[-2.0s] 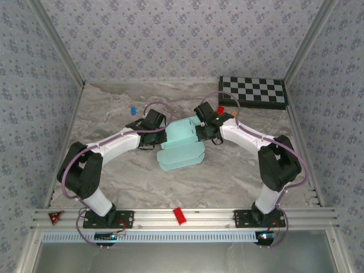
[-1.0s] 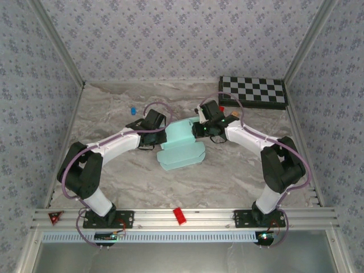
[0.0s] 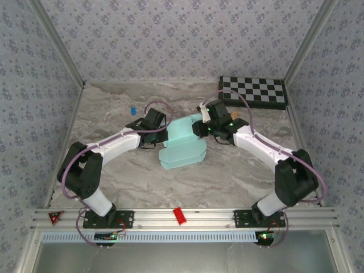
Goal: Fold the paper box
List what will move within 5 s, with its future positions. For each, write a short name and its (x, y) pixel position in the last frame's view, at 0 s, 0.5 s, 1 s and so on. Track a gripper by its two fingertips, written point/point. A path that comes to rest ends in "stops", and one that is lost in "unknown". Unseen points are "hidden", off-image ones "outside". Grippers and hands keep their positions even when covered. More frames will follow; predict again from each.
robot's right gripper: (195, 128)/(199, 127) (215, 121)/(220, 121) (215, 125)/(220, 125) (207, 127)/(211, 126) (201, 130)/(205, 128) (197, 132)/(202, 130) (194, 134)/(201, 131) (196, 131)/(203, 128) (196, 129)/(202, 126) (198, 127)/(203, 125) (199, 127)/(204, 125)

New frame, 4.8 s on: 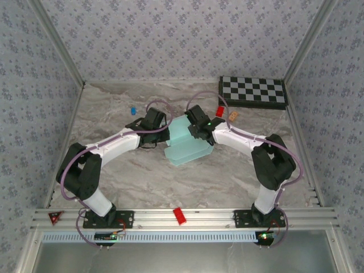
robot's right gripper: (198, 127)/(204, 124) (199, 127)/(203, 125) (198, 129)/(202, 127) (202, 127)/(205, 125) (204, 126)/(206, 126) (203, 127)/(205, 126) (201, 128)/(206, 126) (201, 127)/(208, 125) (199, 125)/(206, 122) (199, 122)/(205, 120) (199, 120)/(204, 118)

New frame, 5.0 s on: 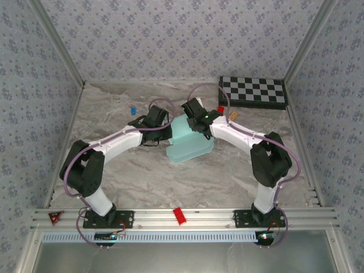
robot's left gripper: (168, 133)/(169, 133) (167, 135)/(168, 135) (168, 137)/(168, 136) (164, 140)/(165, 140) (165, 146)/(165, 145) (164, 149)/(164, 149) (164, 151)/(165, 150) (165, 152)/(166, 151) (166, 157)/(172, 146) (162, 148)/(173, 135) (145, 138)/(162, 133)
robot's right gripper: (199, 120)/(204, 118) (194, 122)/(204, 118) (202, 115)/(216, 113) (211, 126)/(223, 128) (200, 137)/(210, 140) (197, 138)/(204, 141) (199, 140)/(201, 141) (201, 140)/(201, 140) (202, 137)/(202, 137) (202, 132)/(203, 132) (203, 128)/(204, 128)

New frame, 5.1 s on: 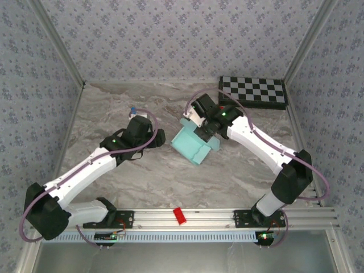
robot's left gripper: (143, 137)/(160, 134) (143, 142)/(159, 143) (146, 143)/(162, 145) (146, 143)/(162, 146) (150, 136)/(163, 142) (162, 138)/(169, 145) (170, 135)/(174, 142) (175, 133)/(177, 136) (178, 134)/(178, 134) (176, 135)/(176, 135) (174, 138)/(174, 138)
robot's right gripper: (204, 129)/(204, 129) (199, 129)/(199, 128) (195, 131)/(195, 129) (193, 132)/(193, 122) (207, 122)/(213, 112) (225, 142)/(236, 139) (227, 144)/(238, 142) (228, 146)/(239, 146) (227, 147)/(238, 147) (221, 148)/(231, 149) (215, 145)/(223, 146)

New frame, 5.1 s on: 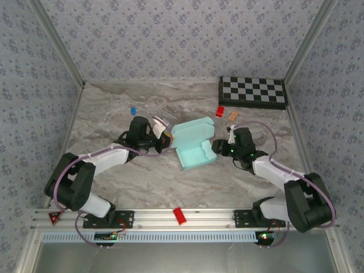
robot's right gripper: (214, 144)/(222, 146) (209, 147)/(216, 148) stops

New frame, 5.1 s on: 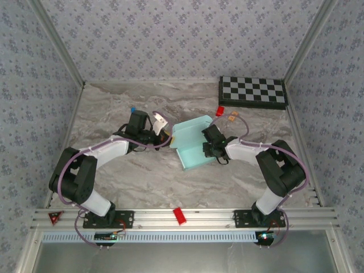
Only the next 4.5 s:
robot's right gripper: (210, 149)/(213, 149) (209, 149)/(212, 149) (209, 149)/(211, 149) (206, 149)/(212, 149) (205, 148)/(212, 147) (209, 153)/(216, 152) (210, 155)/(215, 154) (210, 157)/(214, 157) stops

